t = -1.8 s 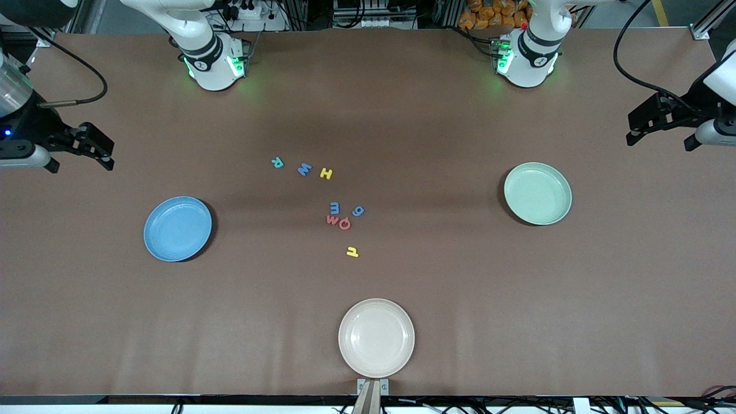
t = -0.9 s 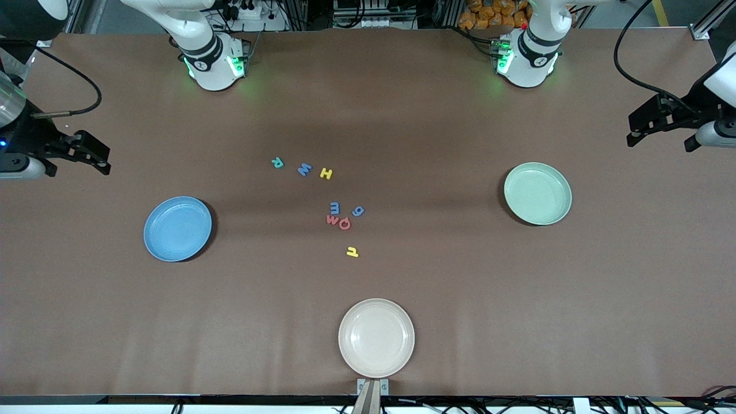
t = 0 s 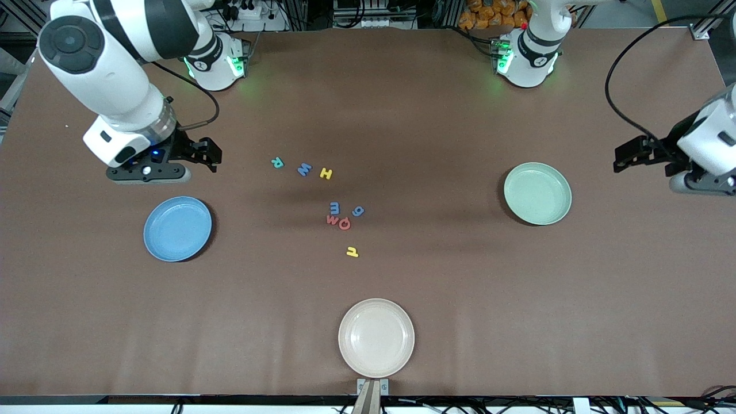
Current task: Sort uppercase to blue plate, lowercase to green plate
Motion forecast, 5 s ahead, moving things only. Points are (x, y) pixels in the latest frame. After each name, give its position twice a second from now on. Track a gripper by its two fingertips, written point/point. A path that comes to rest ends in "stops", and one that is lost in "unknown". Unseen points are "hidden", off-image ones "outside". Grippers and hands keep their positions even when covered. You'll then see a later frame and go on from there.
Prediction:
robot's left gripper: (617, 168)/(665, 171) (609, 198)/(652, 199) (600, 217)/(642, 218) (610, 226)/(650, 225) (588, 234)/(627, 233) (562, 241)/(599, 239) (553, 243)/(590, 241) (548, 246)/(584, 242) stops
robot's right gripper: (171, 170)/(213, 168) (210, 180)/(247, 177) (251, 178)/(283, 174) (274, 178)/(304, 171) (261, 183)/(288, 171) (257, 184)/(281, 169) (259, 185)/(281, 168) (259, 185)/(281, 168) (253, 184)/(275, 167) (256, 179)/(279, 162) (259, 174)/(279, 157)

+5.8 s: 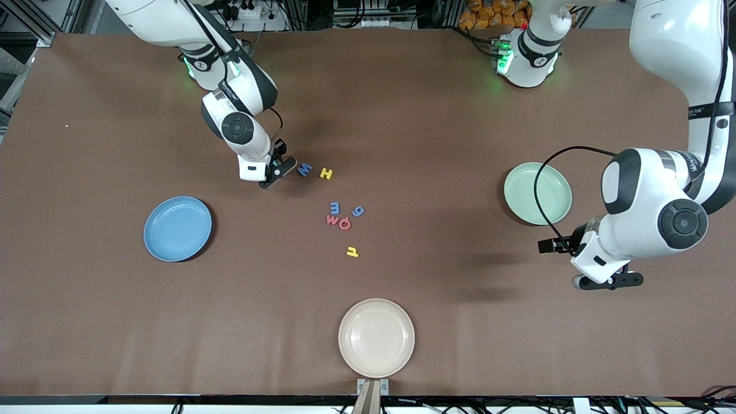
robot's left gripper: (544, 249)/(579, 246) (543, 249)/(579, 246) (542, 250)/(578, 246) (521, 256)/(556, 251) (489, 251)/(522, 243) (434, 242)/(466, 231) (395, 228)/(425, 218) (363, 213)/(393, 204) (347, 209)/(376, 202) (337, 209)/(366, 204) (325, 209)/(354, 207)
robot's right gripper: (264, 170)/(278, 159) (266, 169)/(276, 161) (268, 168)/(275, 163) (268, 173)/(275, 167) (242, 191)/(249, 185) (196, 206)/(204, 200) (184, 217)/(191, 210) (180, 222)/(197, 205) (183, 221)/(202, 204) (197, 219)/(218, 204) (220, 213)/(241, 199)

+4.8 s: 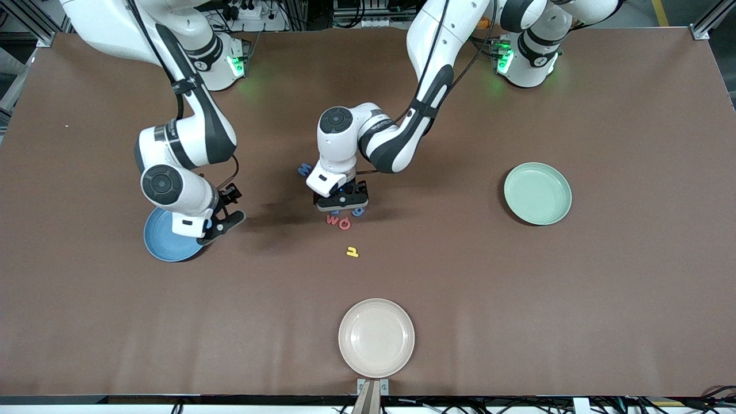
blue lowercase letter m: (335, 208) (335, 208) (335, 208) (335, 208) (335, 208) (334, 208) (334, 209) (332, 209) (337, 206) (353, 205) hidden
robot's left gripper: (326, 209)/(355, 205) (327, 211)/(356, 209) (323, 209)/(352, 207) (319, 210)/(348, 209) (318, 208)/(346, 207) (317, 208)/(346, 207) (320, 210)/(344, 208) (325, 210)/(335, 209) (333, 208)/(342, 206) (342, 204)/(352, 202) (387, 222)/(396, 217)
robot's right gripper: (213, 214)/(234, 200) (231, 214)/(251, 201) (236, 215)/(258, 200) (232, 212)/(254, 198) (230, 210)/(251, 193) (226, 212)/(249, 192) (225, 213)/(248, 192) (223, 213)/(247, 193) (223, 213)/(246, 193) (229, 212)/(251, 192) (266, 205)/(283, 183)

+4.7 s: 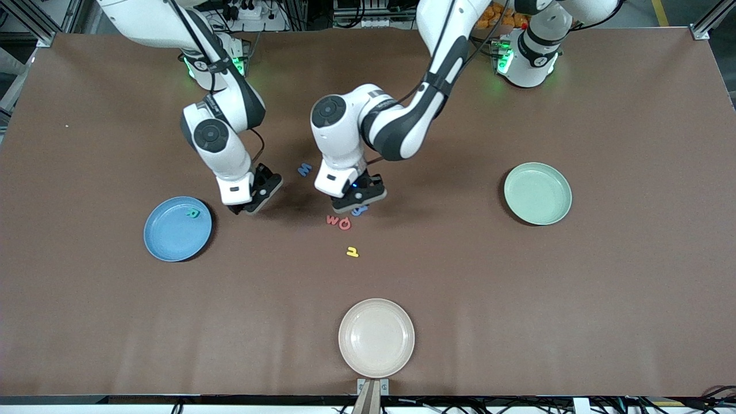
blue lowercase letter m: (363, 206) hidden hidden hidden (531, 182) (532, 181) hidden hidden hidden hidden hidden
robot's left gripper: (358, 207)/(367, 204) (418, 230)/(427, 226) (491, 219)/(501, 214) (533, 204)/(543, 201) (533, 192)/(543, 189) (519, 194)/(547, 186) (511, 208)/(542, 200) (502, 217)/(533, 208) (499, 223)/(530, 212) (498, 229)/(527, 216) (494, 233)/(523, 220)
robot's right gripper: (247, 209)/(267, 187) (279, 199)/(296, 177) (289, 190)/(305, 168) (293, 183)/(308, 161) (300, 176)/(315, 155) (299, 177)/(314, 155) (295, 179)/(310, 158) (296, 179)/(310, 160) (300, 177)/(308, 165) (301, 176)/(308, 165) (295, 182)/(302, 172)

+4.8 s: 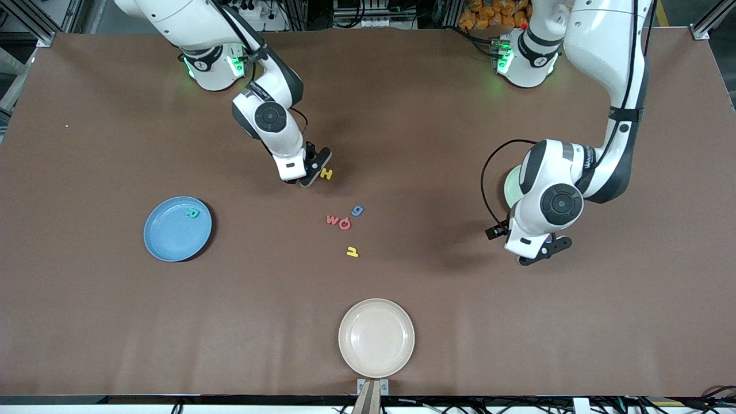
robot's left gripper: (495, 233)/(524, 219) (494, 234)/(523, 220) (488, 235)/(516, 221) (466, 239)/(492, 220) (467, 242)/(490, 221) (456, 240)/(476, 217) (428, 237)/(446, 212) (392, 239)/(406, 211) (367, 237)/(377, 208) (365, 247)/(369, 217) (352, 250)/(355, 220)
robot's right gripper: (300, 178)/(307, 168) (268, 197)/(276, 185) (201, 225)/(209, 213) (164, 233)/(172, 221) (165, 237)/(176, 221) (163, 242)/(175, 224) (164, 242)/(176, 224) (184, 237)/(198, 220) (208, 232)/(222, 216) (221, 228)/(237, 214) (239, 223)/(256, 211)

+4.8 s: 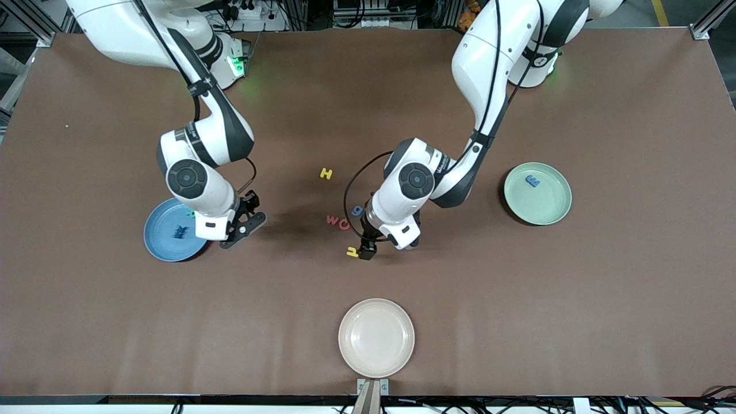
robot's left gripper: (360, 252)/(363, 222) (333, 235)/(338, 207) (329, 230)/(334, 203) stops

